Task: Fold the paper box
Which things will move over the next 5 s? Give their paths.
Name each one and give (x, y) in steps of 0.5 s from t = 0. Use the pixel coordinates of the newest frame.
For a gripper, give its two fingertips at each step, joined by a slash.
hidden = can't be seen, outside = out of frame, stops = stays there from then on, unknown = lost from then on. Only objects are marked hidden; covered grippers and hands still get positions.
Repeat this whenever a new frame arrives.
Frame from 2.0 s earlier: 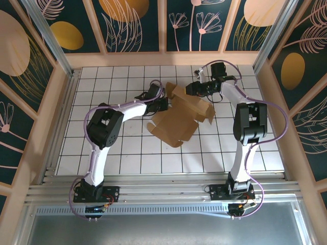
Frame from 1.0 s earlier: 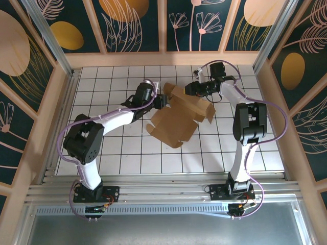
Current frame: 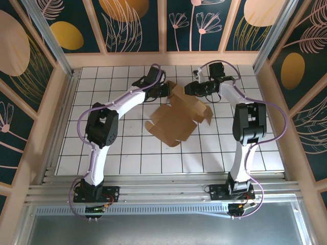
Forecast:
brown cardboard box: (179, 114) (179, 114) (174, 119) (168, 123) (166, 128) (165, 132) (166, 128) (175, 114) (193, 109) (191, 110) (190, 110)
robot's left gripper: (168, 91)/(168, 91) (170, 91)/(170, 91) (173, 91)/(173, 91) (174, 97)/(176, 96) (163, 103)/(168, 103) (154, 100)/(161, 101) (147, 104)/(155, 105) (144, 95)/(152, 96) (150, 99)/(157, 101) (165, 89)/(170, 93) (174, 94)/(176, 95)
robot's right gripper: (183, 92)/(187, 93) (183, 92)/(187, 93) (184, 91)/(187, 92) (184, 94)/(188, 94) (178, 100)/(183, 100) (184, 102)/(195, 100) (185, 112)/(189, 110) (193, 92)/(193, 91) (198, 89)/(198, 89) stops

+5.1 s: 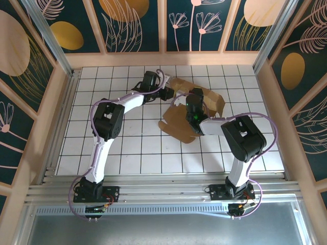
brown cardboard box: (190, 110) (190, 110) (191, 111) (190, 113) (188, 114) (188, 116) stops
robot's left gripper: (174, 93)/(175, 93) (176, 90)/(176, 90) (177, 95)/(177, 95) (177, 102)/(177, 102) (178, 116)/(181, 115) (170, 110)/(174, 110) (153, 90)/(156, 89) (164, 94)/(166, 94) (174, 102)/(175, 102) (176, 109)/(177, 109) (169, 102)/(171, 103)
robot's right gripper: (198, 89)/(199, 89) (200, 88)/(200, 88) (201, 89)/(201, 89) (200, 91)/(200, 91) (199, 94)/(199, 93) stops

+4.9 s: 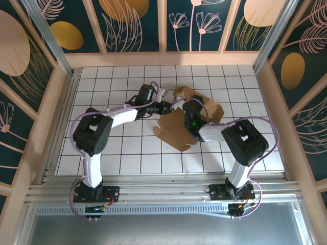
brown cardboard box: (188, 117) (188, 117) (188, 117) (188, 118) (189, 118) (189, 118) (189, 118) (189, 118) (188, 118) (183, 115) (182, 115)
robot's left gripper: (171, 108)/(173, 108) (160, 78)/(161, 78) (173, 83)/(174, 83) (174, 96)/(175, 96) (179, 98)/(180, 98) (174, 94)/(176, 95) (170, 96)/(174, 100) (178, 100)/(182, 105) (183, 97)/(186, 102) (187, 96)/(187, 96) (185, 96)/(186, 96)
robot's right gripper: (198, 96)/(198, 96) (198, 96)/(198, 96) (198, 96)/(198, 96) (198, 96)/(198, 96) (199, 97)/(199, 96) (199, 97)/(199, 97) (199, 97)/(199, 97) (199, 97)/(199, 97) (198, 98)/(198, 98) (195, 102)/(198, 97) (196, 76)/(211, 73)

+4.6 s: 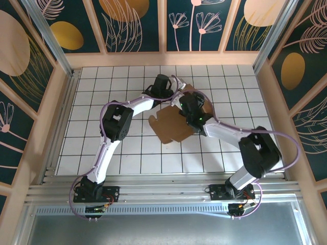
robot's left gripper: (187, 96)/(187, 96) (185, 96)/(185, 96) (185, 96)/(185, 96) (184, 96)/(184, 97) (182, 98)/(185, 101) (182, 92)/(185, 97) (185, 92)/(187, 95) (180, 98)/(184, 103) (172, 81)/(179, 86) (176, 72)/(184, 72) (166, 78)/(175, 79)
robot's right gripper: (187, 105)/(195, 94) (201, 77)/(214, 78) (193, 97)/(202, 101) (190, 91)/(199, 97) (190, 92)/(196, 96) (191, 92)/(196, 96) (190, 92)/(195, 96) (190, 89)/(199, 95) (206, 87)/(219, 93) (205, 120)/(216, 126) (208, 125)/(209, 125)

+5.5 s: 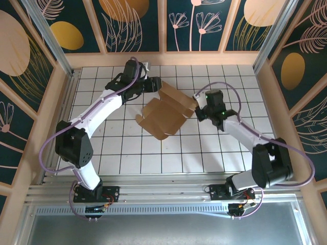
brown cardboard box: (167, 110) (162, 108) stops
robot's left gripper: (150, 83)/(159, 83) (136, 79)/(146, 76) (133, 90)/(143, 86) (133, 90)/(142, 85) (136, 89)/(144, 84) (139, 90)/(146, 86) stops
robot's right gripper: (198, 108)/(199, 108) (186, 81)/(186, 81) (179, 93)/(182, 89) (184, 67)/(190, 67) (163, 72)/(173, 77) (161, 76)/(171, 82) (160, 81)/(166, 85) (164, 81)/(173, 85) (178, 97)/(186, 101) (173, 97)/(180, 100) (171, 97)/(176, 98)

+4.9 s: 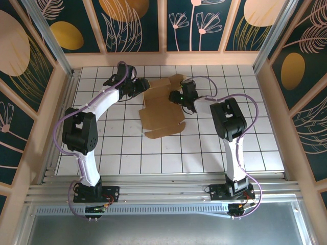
brown cardboard box: (162, 107) (162, 107) (160, 108) (160, 109) (160, 109) (160, 109) (160, 109) (160, 109) (158, 110) (157, 109) (156, 106)
robot's left gripper: (141, 90)/(148, 86) (141, 90)/(148, 86) (140, 90)/(146, 86) (141, 90)/(148, 86) (141, 90)/(148, 86) (142, 90)/(148, 86) (144, 90)/(149, 86) (137, 86)/(146, 82) (162, 114)/(162, 114) (172, 120)/(172, 120) (171, 121)/(171, 121)
robot's right gripper: (171, 96)/(176, 98) (164, 99)/(170, 99) (164, 101)/(170, 100) (167, 91)/(176, 89) (183, 76)/(192, 75) (177, 93)/(181, 93) stops

